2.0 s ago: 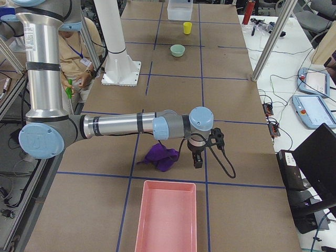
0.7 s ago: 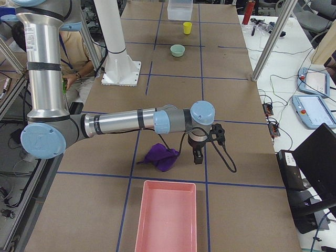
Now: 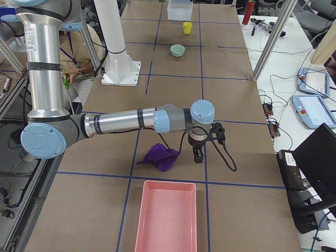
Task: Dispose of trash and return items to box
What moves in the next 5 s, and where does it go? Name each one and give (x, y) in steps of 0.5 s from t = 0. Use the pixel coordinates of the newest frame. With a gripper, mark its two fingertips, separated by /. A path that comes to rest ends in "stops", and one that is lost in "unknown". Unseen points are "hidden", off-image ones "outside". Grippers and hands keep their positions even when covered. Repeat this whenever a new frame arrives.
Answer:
yellow cup: (187, 28) (187, 28) (187, 28) (187, 28) (187, 28) (187, 27) (193, 11) (192, 3) (187, 2) (185, 4) (183, 7)
robot's left gripper: outside/(190, 4) (191, 13)/(188, 17) (189, 21)/(186, 26) (189, 24)/(186, 28) (188, 28)/(186, 30) (188, 28)/(188, 29) (194, 13)/(194, 13) (193, 0)/(193, 0) (187, 2)/(186, 2) (183, 7)/(183, 7) (183, 12)/(183, 12)
robot's right gripper: (193, 143)/(197, 160) (193, 142)/(197, 159) (193, 142)/(197, 159) (192, 143)/(196, 160) (193, 143)/(196, 160) (194, 141)/(197, 158) (193, 138)/(198, 154) (193, 135)/(196, 150) stops

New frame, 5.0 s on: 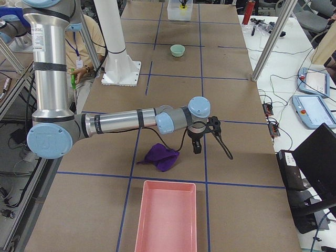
purple cloth: (161, 157) (161, 157) (161, 157) (161, 157) (161, 157) (167, 151) (174, 144) (180, 143) (177, 162) (171, 189) (165, 213)
pale green bowl: (177, 50) (177, 50) (177, 50) (177, 50) (177, 50) (177, 50) (177, 50) (177, 50) (181, 47) (186, 43) (192, 33)
robot's left gripper: (183, 12)/(183, 12) (185, 11)/(184, 12) (193, 3)/(191, 7) (195, 6)/(194, 9) (190, 20)/(190, 23) (181, 34)/(181, 38) (178, 44)/(178, 49) (178, 46)/(178, 51) (177, 48)/(178, 51) (179, 48)/(179, 48) (194, 30)/(194, 30)
robot's right gripper: (192, 136)/(196, 151) (191, 136)/(194, 152) (185, 138)/(186, 154) (170, 143)/(167, 158) (167, 147)/(164, 159) (168, 148)/(167, 148) (177, 134)/(177, 135) (183, 131)/(182, 132) (184, 137)/(184, 138) (177, 171)/(177, 172) (167, 205)/(167, 206)

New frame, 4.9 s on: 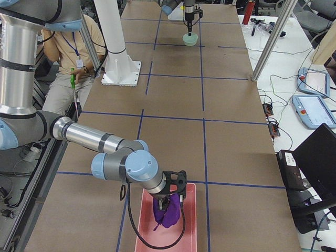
purple cloth: (166, 210) (158, 226) stops
pale green bowl: (190, 39) (199, 10) hidden hidden (178, 1) (178, 3) (178, 5) stops
robot's left gripper: (190, 36)/(190, 36) (201, 8)/(201, 8) outside outside outside (178, 2)/(178, 2) (177, 3)/(177, 3) outside/(180, 2) outside outside outside/(192, 3)
robot's right gripper: (169, 199)/(169, 200) (160, 216)/(160, 217) (169, 202)/(169, 220) (187, 183)/(189, 204) (193, 161)/(195, 181) (193, 156)/(195, 176) (194, 151)/(195, 170) (195, 150)/(197, 169) (195, 147)/(195, 166) (193, 136)/(193, 153) (192, 133)/(192, 149)

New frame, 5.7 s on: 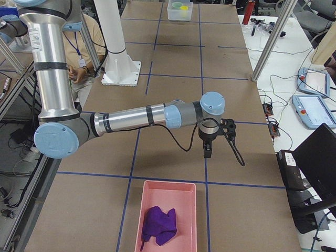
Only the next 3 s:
robot's left gripper: (191, 1)/(190, 4) (191, 1)/(190, 5) outside/(192, 2) outside outside outside outside
robot's right gripper: (205, 139)/(206, 156) (206, 142)/(207, 159) (205, 143)/(206, 160) (205, 139)/(208, 156) (205, 132)/(207, 149) (206, 134)/(209, 151) (207, 135)/(210, 153)

